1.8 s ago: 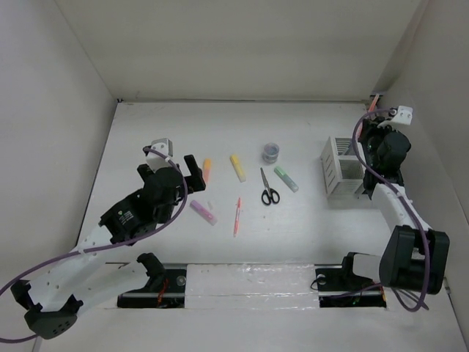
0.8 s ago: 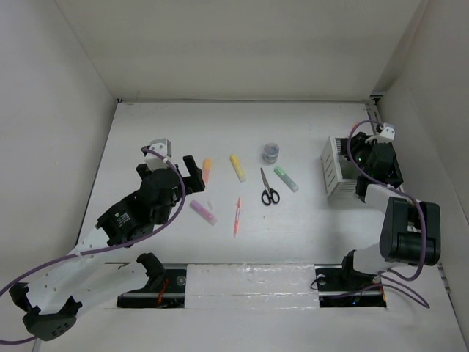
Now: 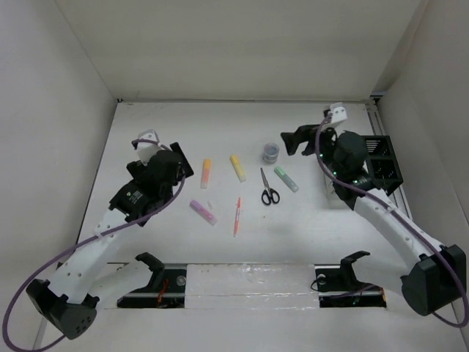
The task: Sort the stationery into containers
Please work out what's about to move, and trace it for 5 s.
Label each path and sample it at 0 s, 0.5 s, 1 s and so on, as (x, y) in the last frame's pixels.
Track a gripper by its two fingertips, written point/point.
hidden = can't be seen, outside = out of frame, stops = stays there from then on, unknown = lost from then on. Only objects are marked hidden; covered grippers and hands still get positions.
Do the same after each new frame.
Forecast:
thin red pen: (237, 217) (237, 217) (237, 217) (238, 217) (239, 217) (261, 205) (280, 196) stops
robot's left gripper: (154, 174)/(182, 162) (140, 175)/(165, 158) (147, 174)/(173, 160) (148, 173)/(174, 159) (147, 172)/(173, 157) (181, 178)/(206, 167) (206, 195)/(229, 184) (207, 198)/(225, 189) (205, 204)/(220, 197) (208, 205)/(215, 201) (213, 201)/(214, 201)
robot's right gripper: (282, 133)/(305, 126) (236, 195)/(260, 190) (230, 207)/(253, 204) (233, 214)/(251, 212) (241, 213)/(241, 213) (264, 194)/(264, 194) (280, 189)/(280, 189) stops

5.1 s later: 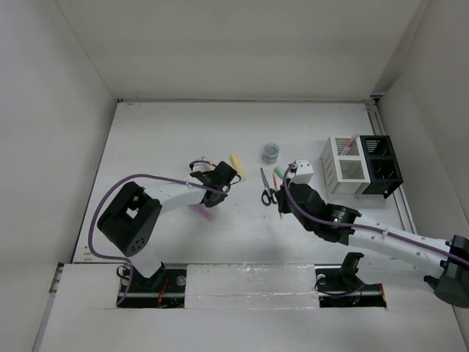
thin red pen: (278, 196) (263, 200) (239, 205) (240, 195) (239, 189) (239, 186) (237, 181) (232, 173) (228, 169) stops
clear pen cap: hidden hidden (228, 154) (227, 155) (229, 156) (231, 156) (230, 153) (227, 147) (225, 145) stops
robot's left gripper: (215, 200)/(216, 200) (226, 157)/(228, 157) (227, 155)/(228, 154) (226, 155)/(227, 155) (228, 156)/(229, 156) (229, 156)/(229, 156) (229, 154)/(230, 154) (228, 149)/(229, 149) (223, 148)/(224, 148) stops
robot's right gripper: (277, 192)/(277, 192) (262, 198)/(262, 197) (237, 201)/(237, 201) (237, 192)/(238, 192) (237, 185)/(237, 185) (237, 182)/(237, 182) (235, 175)/(236, 175) (232, 169)/(232, 169) (227, 165)/(227, 165) stops

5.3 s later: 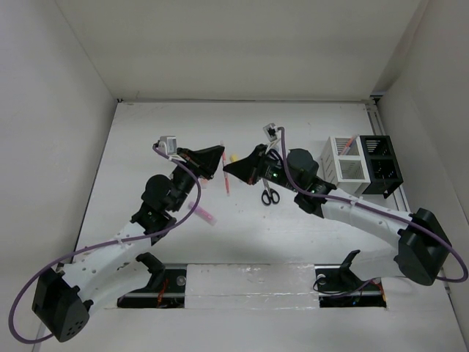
thin red pen: (225, 170) (228, 155) (253, 140) (305, 129) (347, 129) (350, 130) (347, 136) hidden (347, 144) stops
clear pen cap: (222, 145) (227, 133) (253, 120) (308, 111) (353, 110) (355, 114) (353, 119) hidden (353, 136) stops
robot's left gripper: (221, 147)/(222, 147) (224, 153)/(231, 153) (195, 149)/(217, 147) (172, 178)/(202, 173) stops
robot's right gripper: (225, 164)/(225, 164) (227, 149)/(227, 149) (242, 137)/(242, 137) (324, 127)/(324, 127) (359, 126)/(360, 126) (350, 127)/(351, 127) (347, 135)/(348, 136) (335, 135)/(355, 137) (299, 121)/(327, 115) (274, 163)/(298, 155) (267, 174)/(291, 165)

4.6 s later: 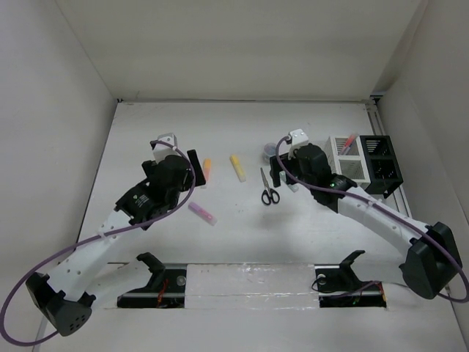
robot's right gripper: (270, 172)/(293, 163) (267, 174)/(290, 164) (268, 172)/(292, 162) (270, 174)/(295, 164) (277, 179)/(300, 172) (271, 175)/(291, 167) (274, 178)/(289, 171) (278, 176)/(282, 173) (282, 165)/(288, 163) (350, 113)/(358, 113) (391, 113)/(397, 115)

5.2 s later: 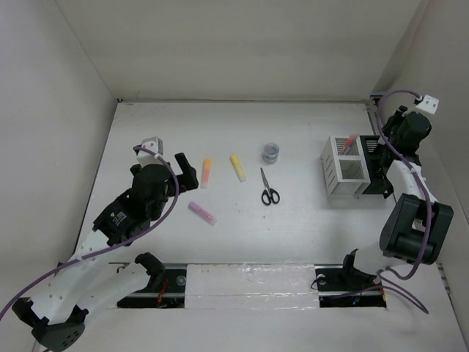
yellow highlighter: (238, 168) (238, 168) (238, 168) (238, 168) (238, 168) (238, 168) (238, 168) (241, 162) (258, 121) hidden (386, 138)
robot's left gripper: (165, 176)/(194, 169) (166, 175)/(196, 169) (166, 175)/(195, 169) (166, 175)/(195, 169) (157, 179)/(186, 169) (154, 181)/(183, 170) (154, 181)/(183, 169) stops
robot's right gripper: (391, 117)/(397, 120) (386, 121)/(392, 124) (382, 130)/(388, 132) (372, 122)/(396, 132) (282, 106)/(307, 100) (223, 165)/(241, 153) (225, 166)/(241, 156) (229, 163)/(231, 161) (240, 118)/(244, 115) (376, 100)/(383, 102) (402, 116)/(408, 119)

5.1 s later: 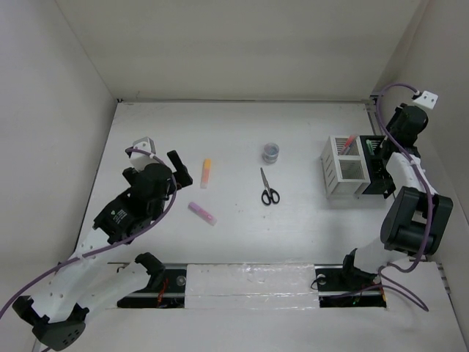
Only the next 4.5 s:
yellow highlighter: (386, 138) (385, 138) (382, 144) (380, 149) stops
robot's left gripper: (155, 177)/(184, 167) (156, 177)/(185, 168) (156, 177)/(185, 167) (156, 177)/(185, 167) (153, 179)/(182, 167) (152, 177)/(179, 165) (180, 158)/(204, 150) (197, 161)/(220, 157) (194, 164)/(218, 161) (193, 169)/(216, 165)
robot's right gripper: (398, 119)/(404, 122) (394, 120)/(399, 123) (387, 132)/(393, 134) (375, 119)/(400, 130) (283, 114)/(310, 110) (249, 149)/(275, 145) (261, 148)/(289, 142) (255, 165)/(280, 154) (253, 168)/(277, 156) (251, 169)/(274, 157)

